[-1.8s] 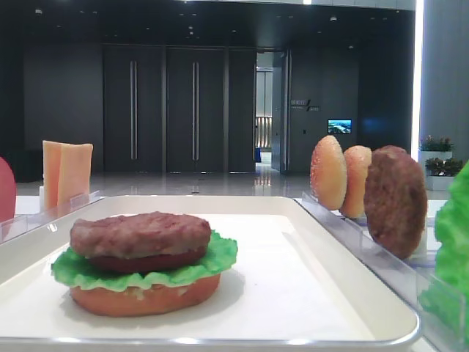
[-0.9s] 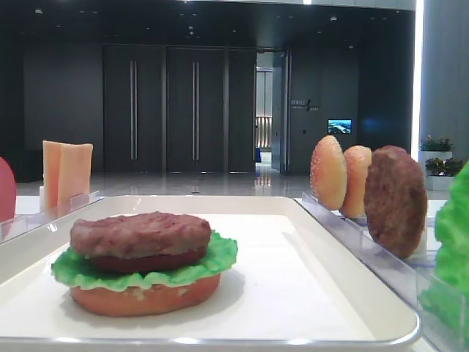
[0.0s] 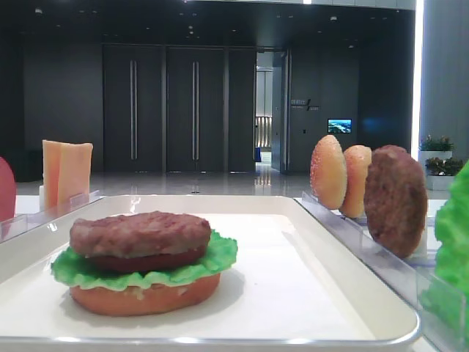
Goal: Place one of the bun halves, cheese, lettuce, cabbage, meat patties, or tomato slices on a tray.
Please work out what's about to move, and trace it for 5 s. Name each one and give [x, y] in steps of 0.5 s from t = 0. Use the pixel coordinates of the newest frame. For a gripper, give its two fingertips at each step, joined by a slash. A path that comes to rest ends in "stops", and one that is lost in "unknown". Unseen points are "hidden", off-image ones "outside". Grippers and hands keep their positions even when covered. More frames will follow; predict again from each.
orange cheese slice: [74, 177] [74, 177] [74, 177] [74, 177] [74, 177] [74, 177] [74, 177] [76, 179] [78, 181] [89, 172] [140, 141]
robot's left gripper: outside outside/[23, 77] [5, 110]/[62, 114] [29, 118]/[85, 116] [78, 117]/[134, 114] [72, 120]/[129, 121] [72, 146]/[128, 148] [68, 161]/[124, 165] [74, 168]/[109, 171] [88, 169]/[91, 169] [149, 117]/[152, 117]

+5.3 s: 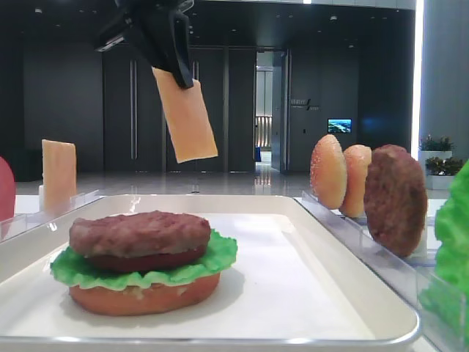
orange cheese slice: [186, 116] [207, 64] [190, 96] [171, 113] [152, 137] [134, 163] [114, 182] [107, 188] [98, 221] stops
robot's left gripper: [187, 99]/[190, 97] [206, 37]/[209, 34] [187, 68]/[191, 64] [176, 83]/[179, 79] [143, 122]/[147, 118] [128, 144]/[132, 141] [110, 155]/[114, 151] [90, 173]/[102, 164] [58, 192]/[127, 150] [56, 147]/[118, 114] outside

